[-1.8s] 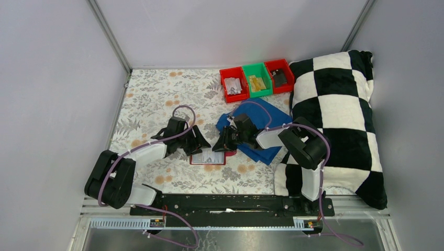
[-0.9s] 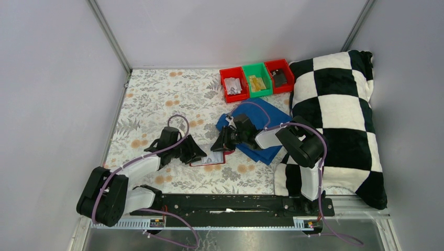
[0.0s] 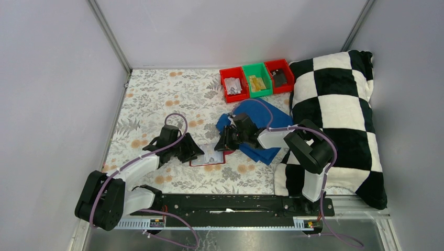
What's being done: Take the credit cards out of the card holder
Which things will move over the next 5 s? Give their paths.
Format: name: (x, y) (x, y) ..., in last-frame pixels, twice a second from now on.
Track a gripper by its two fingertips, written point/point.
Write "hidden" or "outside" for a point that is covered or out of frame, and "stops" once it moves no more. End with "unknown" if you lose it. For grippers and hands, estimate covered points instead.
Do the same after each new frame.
robot's left gripper: (196, 156)/(203, 152) (197, 153)/(205, 149) (200, 155)/(208, 150) (201, 153)/(209, 148) (200, 156)/(209, 151) (208, 152)/(216, 146) (205, 148)/(214, 143) (203, 151)/(213, 146) (204, 151)/(212, 145) (204, 151)/(212, 145) (203, 151)/(208, 148)

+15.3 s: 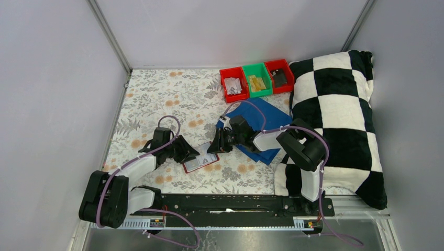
robot's left gripper: (195, 156)/(198, 153) (195, 156)/(198, 153) (191, 156)/(195, 153) (190, 155)/(195, 151) (195, 146)/(200, 142) (193, 135)/(198, 131) (192, 150)/(199, 145) (193, 152)/(200, 147) stops

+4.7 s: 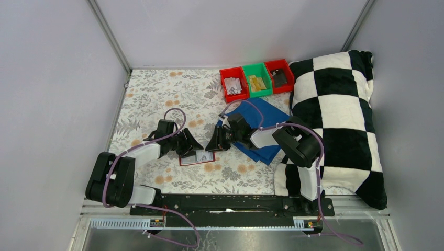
red card holder: (196, 153) (196, 153) (193, 155) (195, 151) (203, 142) stops
robot's left gripper: (196, 152)/(202, 148) (196, 152)/(201, 149) (193, 154)/(200, 147) (194, 150)/(201, 145) (205, 139)/(212, 136) (200, 141)/(209, 136) stops
robot's right gripper: (206, 149)/(209, 150) (204, 150)/(206, 150) (203, 149)/(206, 150) (209, 148)/(212, 149) (218, 136)/(221, 137) (211, 135)/(214, 136) (210, 140)/(213, 142) stops

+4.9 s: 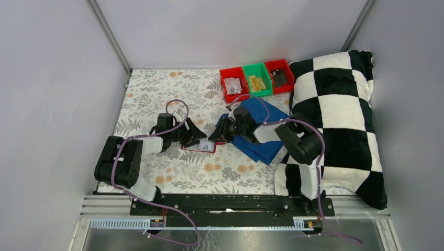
robot's left gripper: (199, 141)/(206, 135) (199, 141)/(206, 135) (199, 140)/(205, 135) (197, 140)/(201, 136) (197, 138)/(200, 135) (198, 140)/(199, 138) (199, 141)/(199, 141) (198, 144)/(198, 144) stops
robot's right gripper: (209, 139)/(211, 140) (209, 140)/(211, 141) (208, 140)/(211, 141) (206, 139)/(208, 140) (204, 136)/(207, 137) (203, 133)/(206, 134) (204, 133)/(206, 134) (205, 138)/(208, 139) (211, 136)/(218, 136) (216, 133)/(224, 134) (220, 132)/(223, 132)

